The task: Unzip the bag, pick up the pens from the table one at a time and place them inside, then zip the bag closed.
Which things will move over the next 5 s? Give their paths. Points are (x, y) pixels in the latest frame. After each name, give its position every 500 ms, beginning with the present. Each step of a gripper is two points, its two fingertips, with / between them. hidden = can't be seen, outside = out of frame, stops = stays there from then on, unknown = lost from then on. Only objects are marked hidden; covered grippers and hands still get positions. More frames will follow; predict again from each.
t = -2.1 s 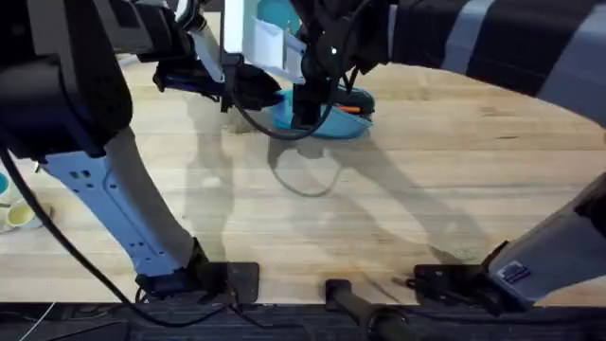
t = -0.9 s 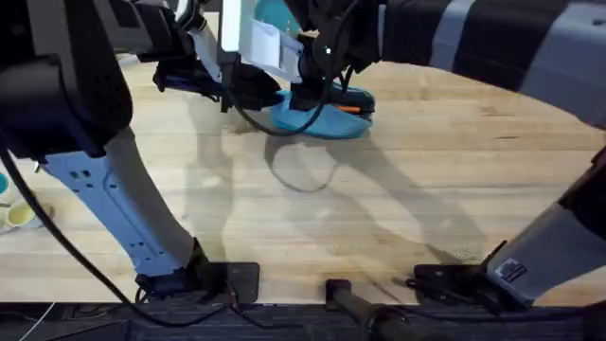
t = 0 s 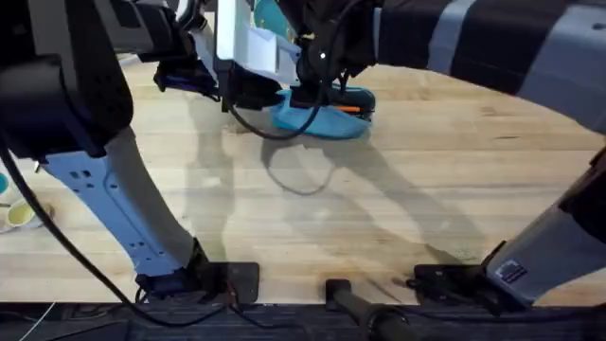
robot's right gripper: (296, 93)/(296, 93) (306, 93)/(306, 93) (334, 101)/(334, 101) (345, 102)/(345, 102) (354, 106)/(354, 106) (374, 112)/(374, 112) (382, 109)/(382, 109) (385, 111)/(385, 111) (388, 107)/(392, 97) (390, 102)/(416, 51) (361, 87)/(392, 42)

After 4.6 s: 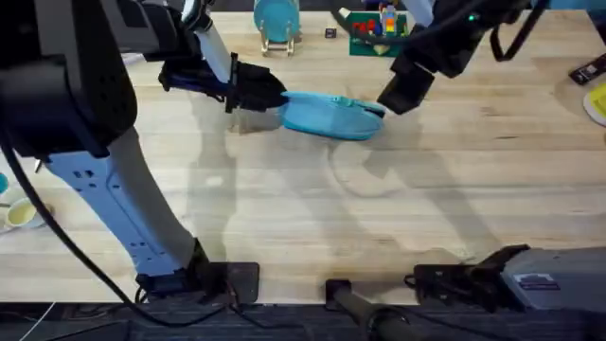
robot's right gripper: (390, 95)/(420, 44) (355, 88)/(385, 45) (353, 97)/(377, 62) (342, 105)/(361, 77) (340, 110)/(353, 89) (339, 103)/(348, 88) (335, 105)/(342, 95) (339, 101)/(339, 100) (339, 101)/(339, 100) (340, 102)/(340, 101) (345, 103)/(345, 103)

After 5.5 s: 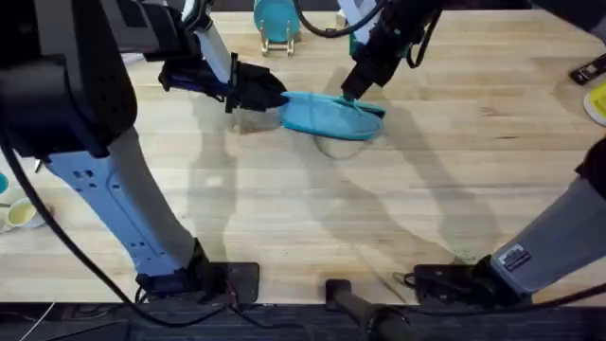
robot's right gripper: (348, 95)/(348, 95) (376, 103)/(376, 103) (393, 101)/(393, 101) (397, 100)/(397, 99) (381, 112)/(405, 89) (366, 94)/(387, 69) (342, 101)/(359, 73) (337, 111)/(352, 85) (336, 115)/(351, 90) (339, 107)/(345, 99) (342, 103)/(342, 103)

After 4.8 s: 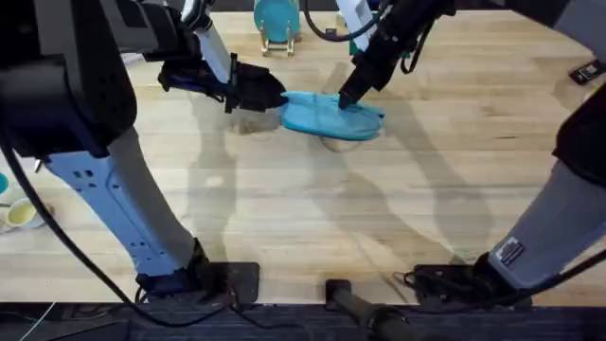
robot's right gripper: (341, 103)/(342, 103) (343, 99)/(343, 99) (343, 98)/(343, 97) (358, 106)/(358, 106) (375, 105)/(376, 105) (383, 132)/(383, 132) (402, 126)/(403, 126) (402, 124)/(402, 124) (405, 125)/(406, 125) (433, 130)/(433, 130) (438, 119)/(445, 118)

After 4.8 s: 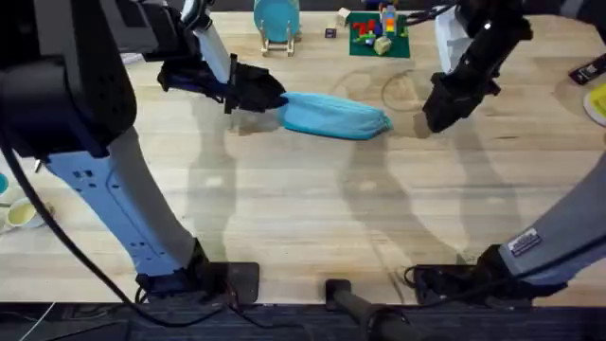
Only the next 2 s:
robot's left gripper: (287, 96)/(287, 96) (287, 96)/(287, 96) (287, 96)/(287, 96) (286, 91)/(286, 102) (281, 80)/(283, 111)
robot's right gripper: (435, 129)/(435, 129) (437, 99)/(484, 92) (449, 75)/(499, 68) (420, 85)/(456, 67) (420, 85)/(456, 67)

